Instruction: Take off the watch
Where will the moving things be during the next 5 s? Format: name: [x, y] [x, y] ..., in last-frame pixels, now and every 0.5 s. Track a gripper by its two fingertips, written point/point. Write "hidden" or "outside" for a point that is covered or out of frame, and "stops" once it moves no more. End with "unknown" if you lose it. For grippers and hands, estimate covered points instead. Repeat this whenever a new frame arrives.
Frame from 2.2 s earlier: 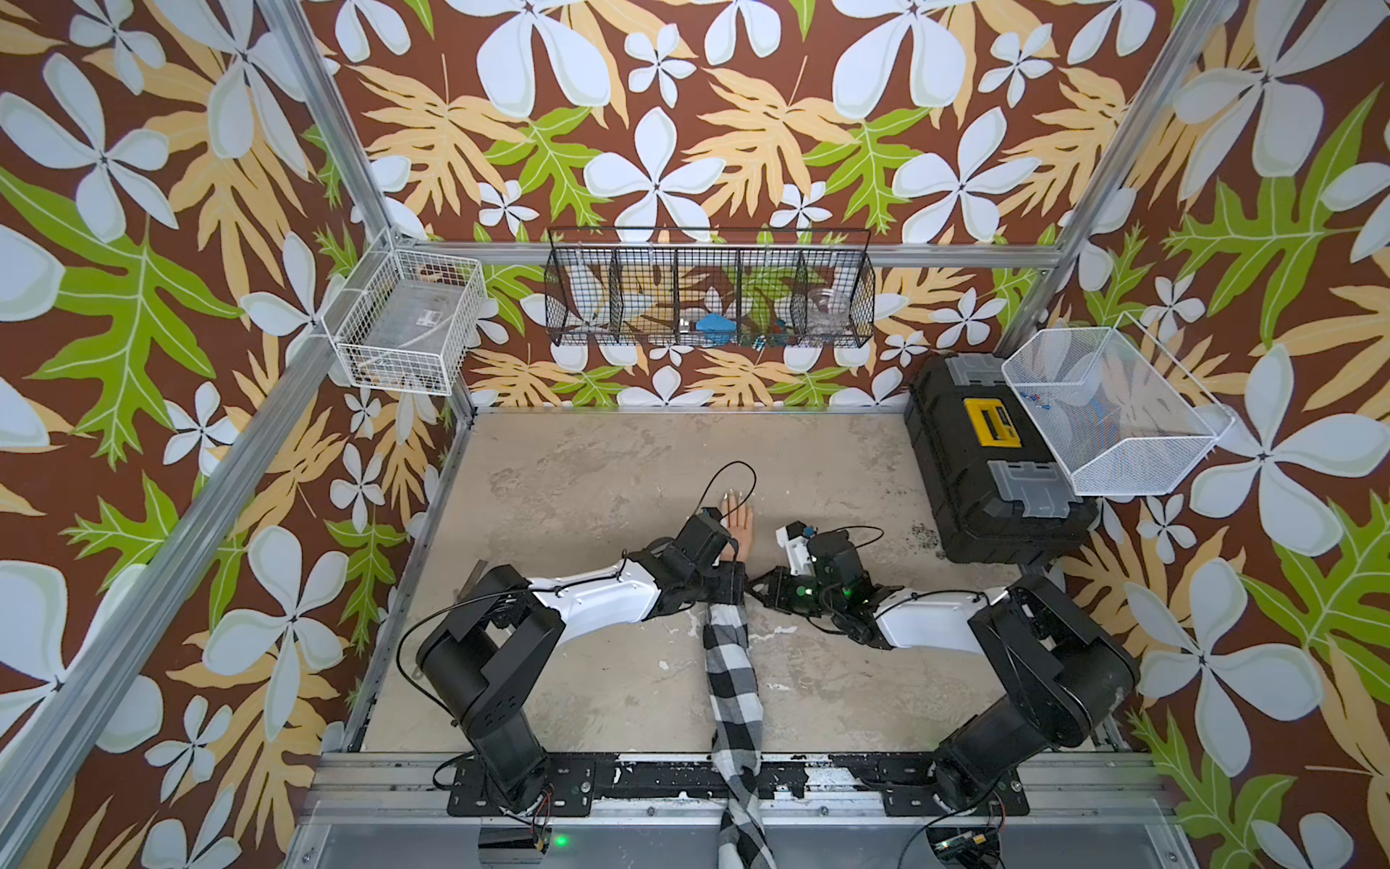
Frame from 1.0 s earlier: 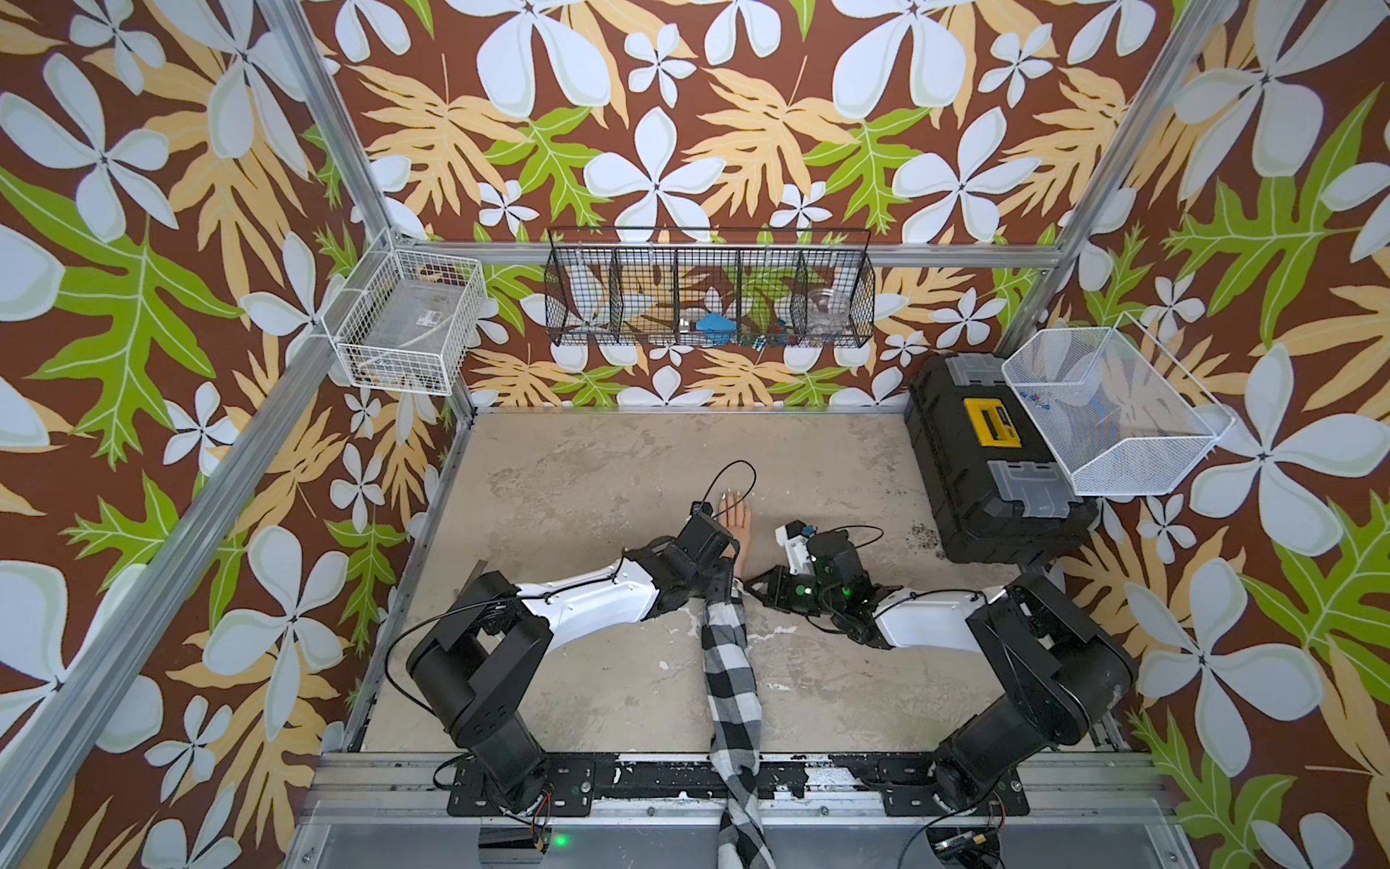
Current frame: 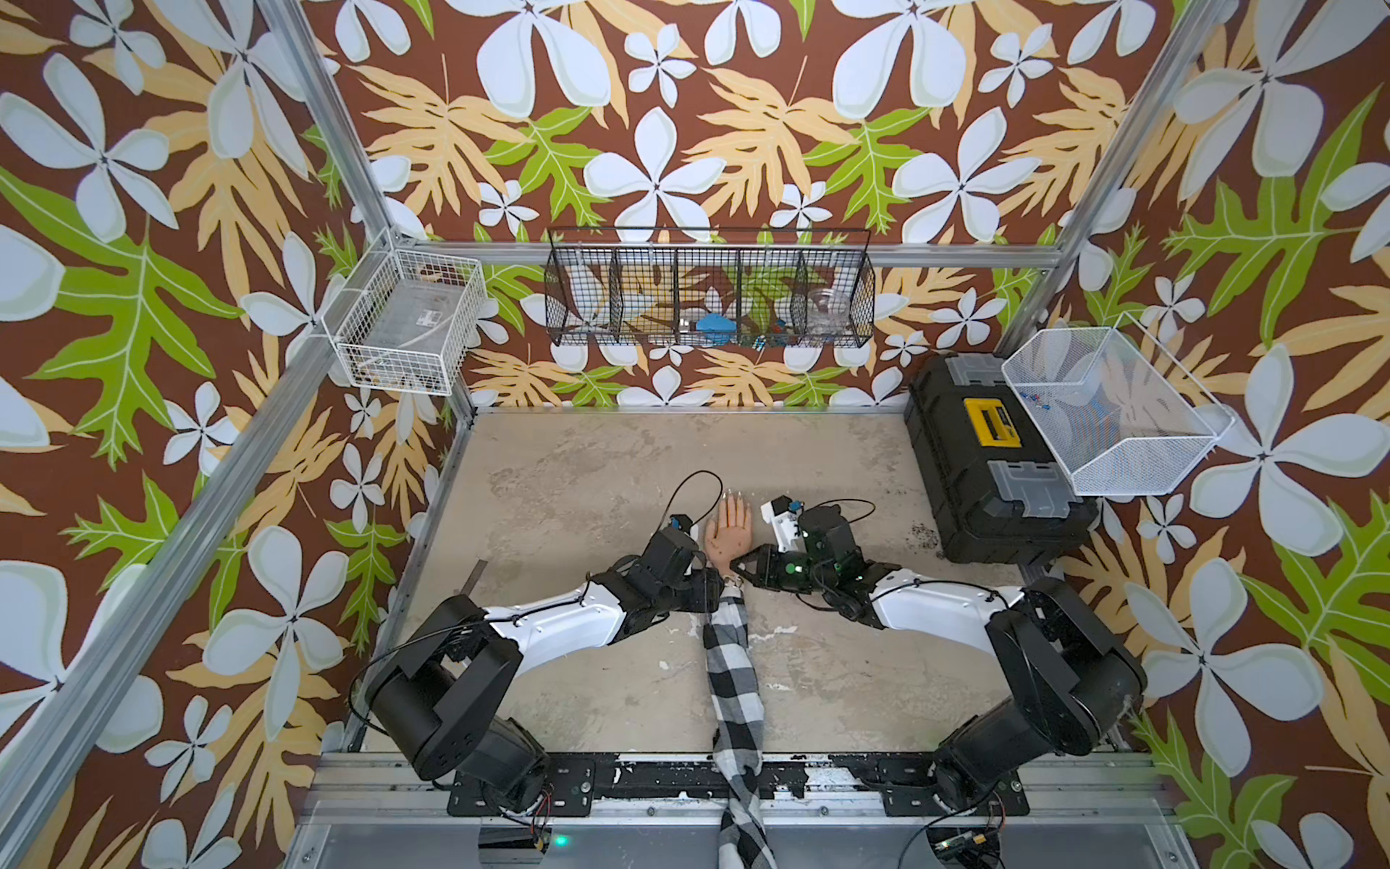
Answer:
robot's right gripper: [730, 565]/[733, 565] [716, 556]/[732, 559] [745, 583]/[766, 591] [750, 589]/[768, 603] [743, 576]/[758, 593] [727, 573]/[741, 589] [723, 564]/[736, 579] [712, 556]/[724, 571] [748, 561]/[767, 560] [747, 582]/[759, 575] [736, 588]/[746, 581]

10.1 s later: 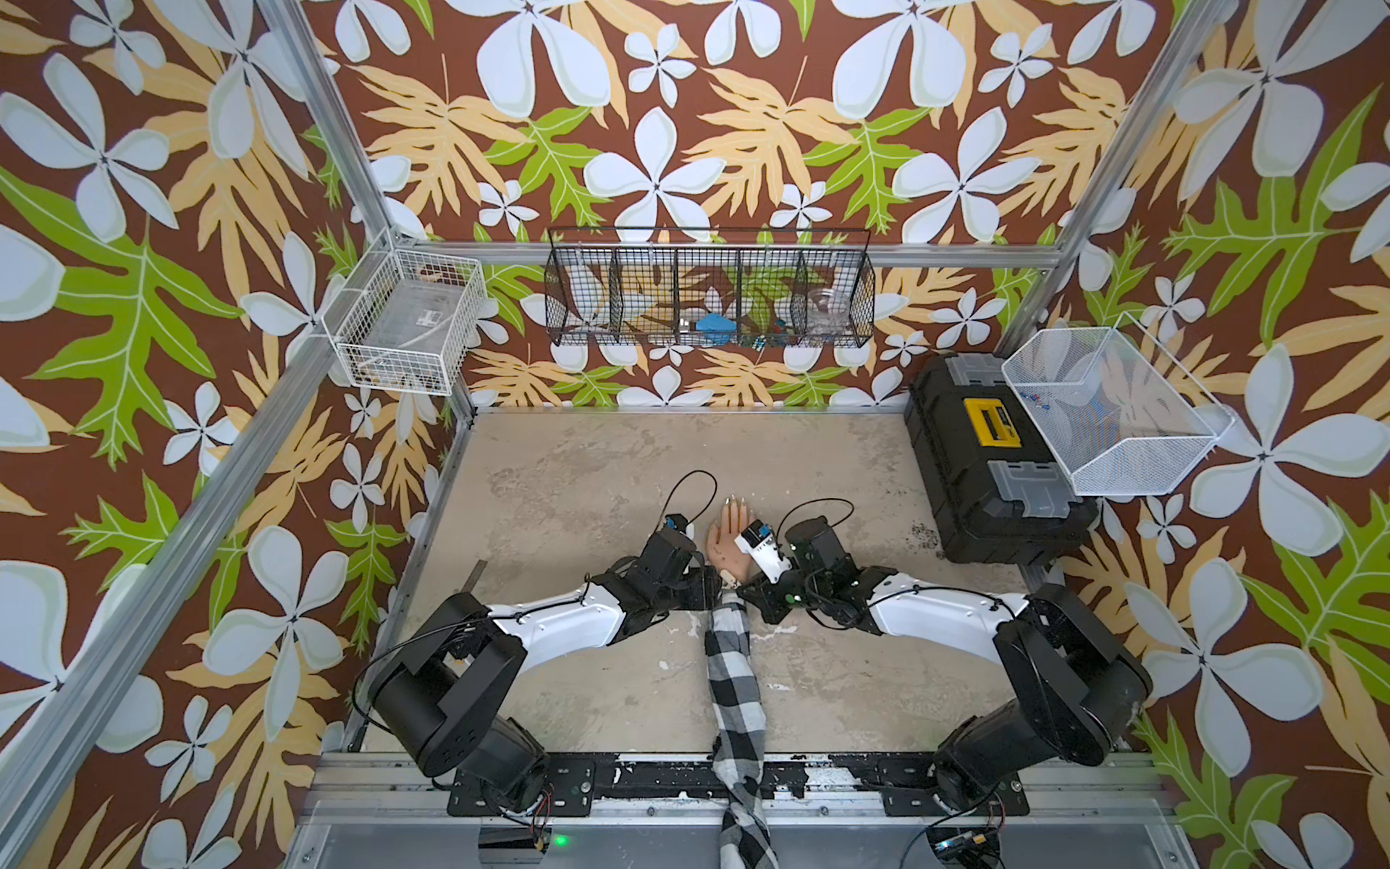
beige wristwatch: [730, 582] [730, 582] [728, 582] [726, 582] [724, 579] [726, 574] [736, 563] [763, 534] [809, 519] [836, 541] [831, 554]
robot's right gripper: [737, 593]/[739, 591] [732, 591]/[734, 590] [732, 592]/[734, 590] [733, 592]/[734, 591] [734, 588]/[735, 587] [732, 587]/[733, 586] [737, 570]/[738, 570] [757, 532]/[758, 531] [807, 511]/[809, 511] [838, 540]/[840, 540] [830, 545]/[832, 546]

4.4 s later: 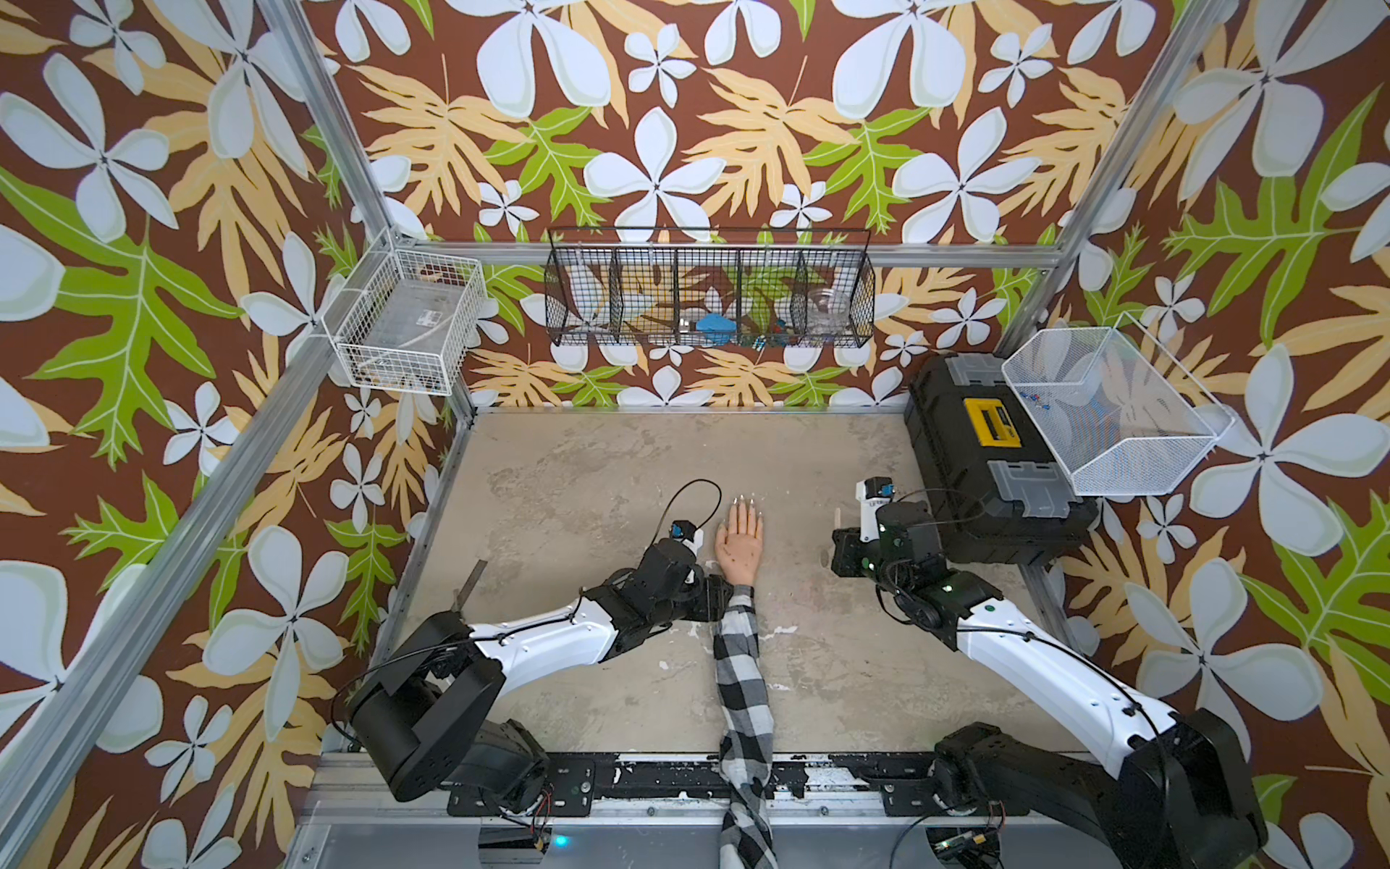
beige wristwatch: [836, 539] [831, 552] [822, 543] [808, 517] [808, 517] [808, 517] [808, 517] [808, 517] [802, 512] stops
robot's left gripper: [700, 588]/[733, 591] [701, 586]/[733, 588] [701, 586]/[733, 587] [699, 587]/[731, 589] [698, 588]/[730, 590] [697, 589]/[730, 590] [698, 585]/[730, 586] [698, 583]/[730, 584] [698, 583]/[730, 584] [697, 568]/[730, 568] [594, 496]/[650, 489]
robot's right gripper: [834, 534]/[836, 534] [833, 546]/[835, 546] [816, 537]/[818, 538] [800, 505]/[801, 505] [807, 499]/[809, 499] [809, 481]/[828, 489] [815, 478]/[837, 490] [815, 514]/[832, 522] [799, 505]/[814, 513] [795, 491]/[815, 501] [832, 468]/[877, 479]

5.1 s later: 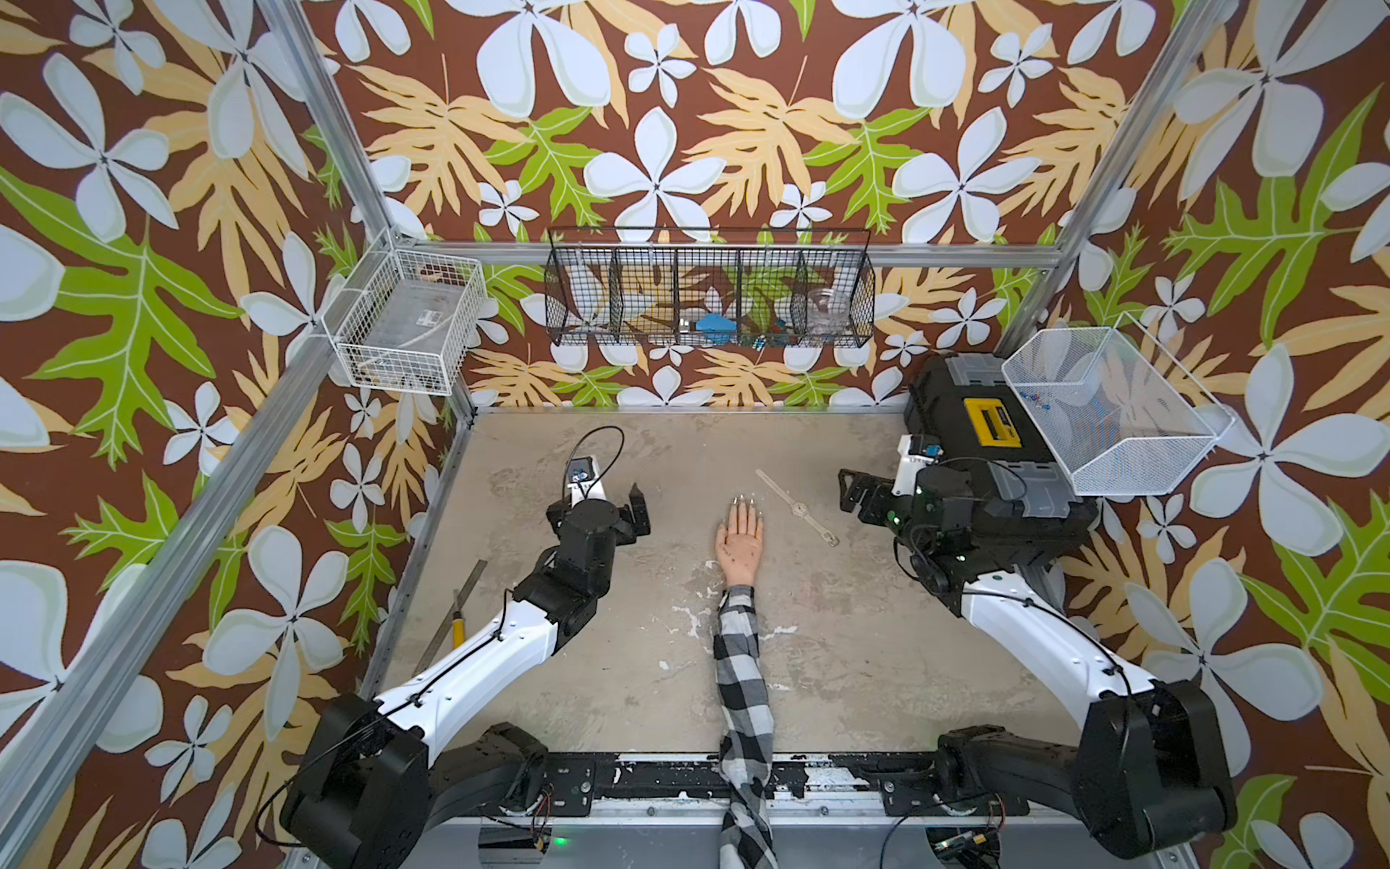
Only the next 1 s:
robot's left gripper: [576, 496]/[633, 488] [514, 546]/[571, 535] [509, 538]/[564, 527]
robot's right gripper: [843, 473]/[890, 483] [879, 509]/[934, 512] [880, 530]/[934, 529]

